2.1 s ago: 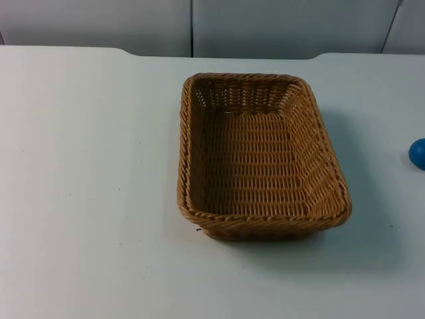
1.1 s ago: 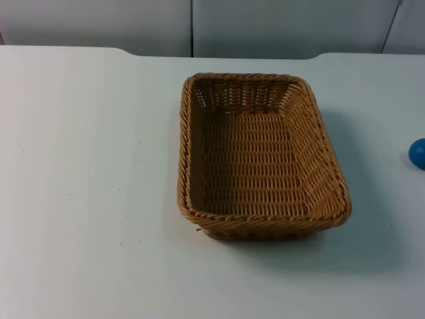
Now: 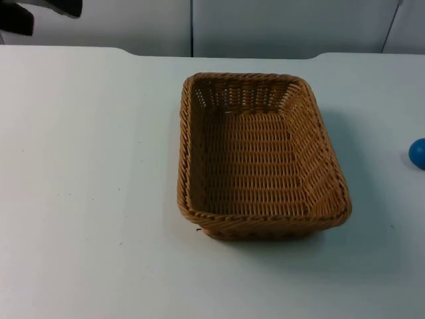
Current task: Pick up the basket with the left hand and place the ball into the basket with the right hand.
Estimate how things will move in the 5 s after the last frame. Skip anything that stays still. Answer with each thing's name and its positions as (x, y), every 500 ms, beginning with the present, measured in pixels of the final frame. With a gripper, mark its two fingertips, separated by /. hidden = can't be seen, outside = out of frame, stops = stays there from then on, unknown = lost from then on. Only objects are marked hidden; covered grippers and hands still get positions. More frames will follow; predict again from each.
brown wicker basket: (259, 158) (259, 158) (259, 158) (259, 158) (258, 158) (255, 156) (249, 149) (219, 128) (167, 138) (166, 136) (165, 135)
left gripper: (31, 29)/(79, 12) (98, 77)/(139, 64) (145, 125)/(184, 116) (167, 151)/(204, 143) (184, 158)/(215, 151) (187, 152)/(208, 147) (186, 141)/(198, 139) (152, 122)/(165, 120) (96, 131)/(112, 127) (93, 130)/(109, 126) (90, 130)/(107, 125)

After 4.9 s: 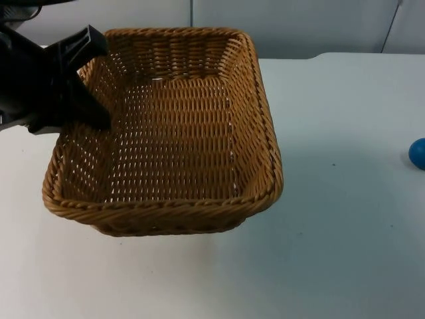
right gripper: outside outside outside outside (412, 130)/(424, 130) (401, 152)/(424, 156) (404, 161)/(424, 165) (404, 161)/(424, 165) outside outside outside

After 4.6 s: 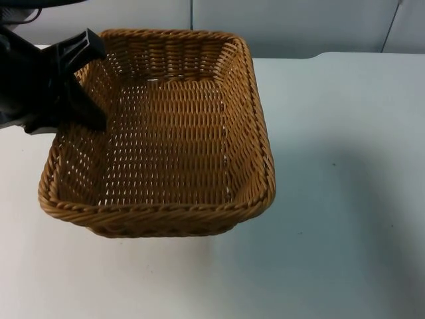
blue ball: hidden hidden hidden hidden (197, 80) (195, 102) (193, 107) (187, 104) (188, 119) (188, 134) (187, 128)
right gripper: outside outside outside outside (170, 90)/(190, 92) (169, 114)/(189, 116) (169, 118)/(188, 120) (163, 115)/(183, 118) (161, 119)/(188, 119) (159, 123)/(193, 120) (158, 102)/(199, 95)

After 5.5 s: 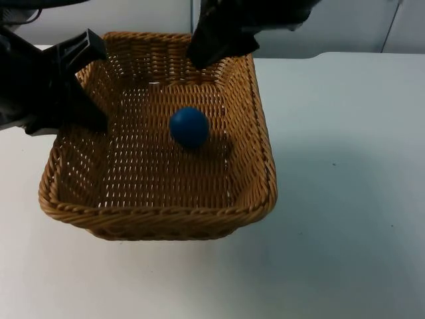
brown wicker basket: (161, 138) (161, 137) (153, 157) (153, 191) (155, 190) (157, 188) stops
blue ball: (189, 128) (185, 127) (179, 149) (173, 181) (176, 181) (195, 173) (151, 167) (140, 165) (179, 168) (191, 168) (203, 167)
left gripper: (88, 132)/(105, 127) (88, 131)/(104, 126) (84, 152)/(100, 148) (86, 191)/(105, 186) (73, 179)/(114, 166) (67, 98)/(117, 76) (24, 32)/(83, 13) outside outside outside outside

